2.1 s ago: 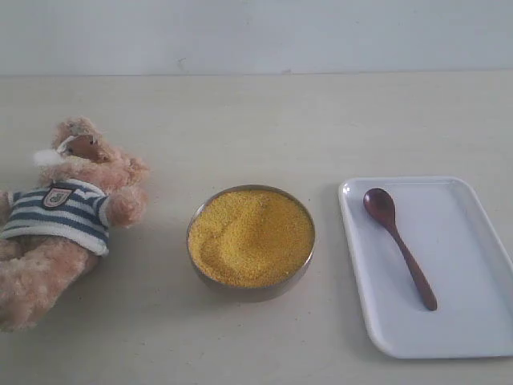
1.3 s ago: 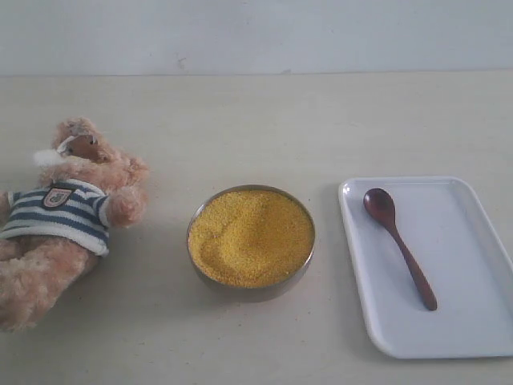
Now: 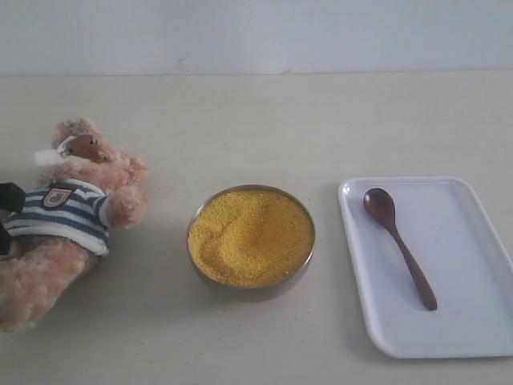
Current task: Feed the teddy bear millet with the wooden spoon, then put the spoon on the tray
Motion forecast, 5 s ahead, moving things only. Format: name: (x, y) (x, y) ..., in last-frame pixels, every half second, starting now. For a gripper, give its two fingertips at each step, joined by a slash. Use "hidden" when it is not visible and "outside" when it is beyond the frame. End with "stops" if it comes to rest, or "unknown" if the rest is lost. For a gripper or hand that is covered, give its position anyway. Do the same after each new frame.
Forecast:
teddy bear in striped sweater: (63, 221) (63, 221) (63, 221) (72, 219) (81, 217) (93, 215) (98, 209) (95, 209) (83, 212) stops
dark wooden spoon: (399, 242) (399, 242) (399, 242) (399, 242) (399, 242) (395, 242) (382, 231) (364, 190) (261, 218) (278, 195) (293, 221)
robot's left gripper: outside/(10, 247) outside/(68, 203) (13, 238)/(87, 232) (57, 262)/(94, 261) (25, 240)/(62, 252) (59, 236)/(83, 270) (68, 226)/(92, 260) (66, 229)/(90, 264) (37, 232)/(61, 267) stops
robot's right gripper: outside (469, 148)/(492, 147) (427, 164)/(503, 158) (439, 219)/outside (418, 292)/(468, 273) (377, 280)/(421, 265) (390, 266)/(398, 263) (396, 195)/(400, 185) (309, 206)/(306, 196) (295, 191)/(290, 183) (313, 224)/(309, 216)

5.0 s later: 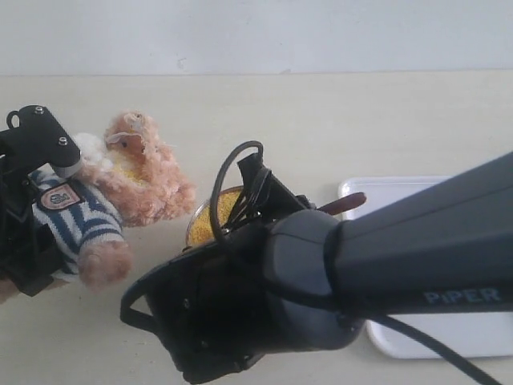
dark wooden spoon: (293, 221) (290, 235) (294, 243) (298, 246) (298, 249) (287, 247) (275, 245) (261, 247) (215, 205) (156, 189) (136, 181)
robot's left gripper: (36, 232)/(61, 268) (37, 233)/(61, 268) (38, 233)/(63, 268) (38, 234)/(63, 268) (39, 233)/(64, 267) (39, 233)/(64, 267) (39, 233)/(64, 267) (40, 233)/(65, 268) (46, 236)/(72, 270) (49, 233)/(75, 267) (49, 233)/(74, 267)
robot's right gripper: (313, 224)/(309, 216) (323, 243)/(320, 234) (321, 259)/(319, 249) (326, 266)/(326, 256) (319, 261)/(319, 251) (300, 266)/(303, 257) (292, 270)/(297, 262) (275, 271)/(281, 264) (228, 230)/(235, 224) (169, 217)/(178, 211) (144, 206)/(154, 202)

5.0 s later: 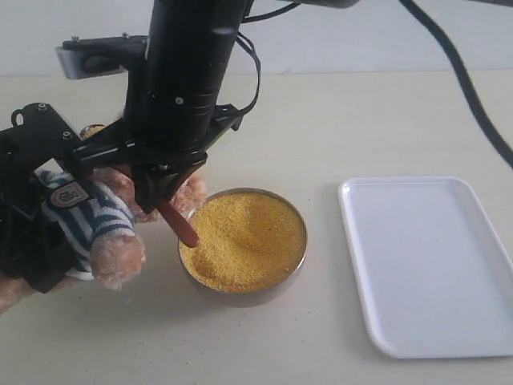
teddy bear in striped sweater: (89, 212) (89, 212) (89, 212) (89, 212) (87, 211) (86, 210) (84, 209) (66, 226) (64, 217) (64, 217) (66, 201)
dark wooden spoon: (136, 181) (125, 171) (113, 144) (123, 186) (162, 157) (201, 128) (240, 99) (433, 164) (413, 238) (394, 258) (391, 258)
robot's left gripper: (49, 233)/(74, 267) (48, 234)/(74, 267) (48, 234)/(74, 267) (48, 233)/(74, 267) (48, 234)/(73, 268) (47, 235)/(73, 269) (45, 235)/(77, 263) (25, 259)/(66, 277) (34, 245)/(76, 261) (34, 245)/(76, 261) (46, 226)/(88, 238)
robot's right gripper: (144, 206)/(154, 202) (120, 190)/(130, 189) (107, 166)/(117, 167) (120, 206)/(129, 208) (113, 176)/(122, 181) (109, 172)/(117, 178) (245, 125)/(252, 126) (437, 193)/(447, 190) (417, 261)/(426, 260) (405, 264)/(439, 258) (444, 231)/(444, 231)

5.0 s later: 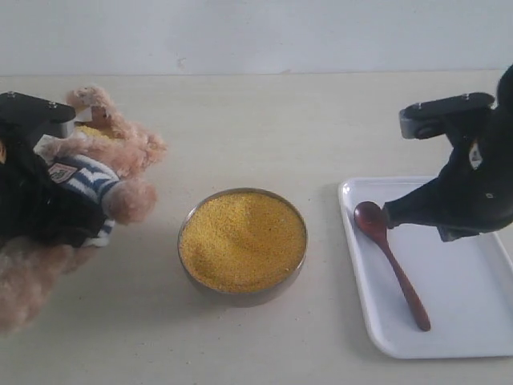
teddy bear in striped sweater: (66, 201) (69, 186) (73, 194) (77, 193) stops
robot's left gripper: (46, 226)/(88, 238) (63, 205)/(105, 208) (78, 220)/(120, 220) (58, 196)/(128, 195) (26, 136)/(86, 135) outside outside outside outside outside outside
robot's right gripper: (444, 231)/(444, 231) (483, 234)/(483, 234) (496, 233)/(496, 233) (496, 233)/(496, 233) (495, 233)/(495, 233) (478, 245)/(478, 245) (478, 239)/(478, 239) stops

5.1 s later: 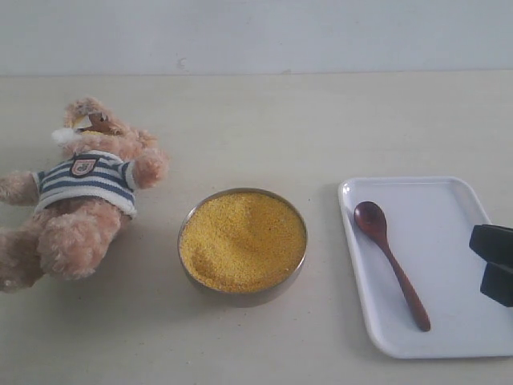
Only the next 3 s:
robot's right gripper: (478, 238)/(478, 238) (477, 221)/(477, 221) outside outside stops

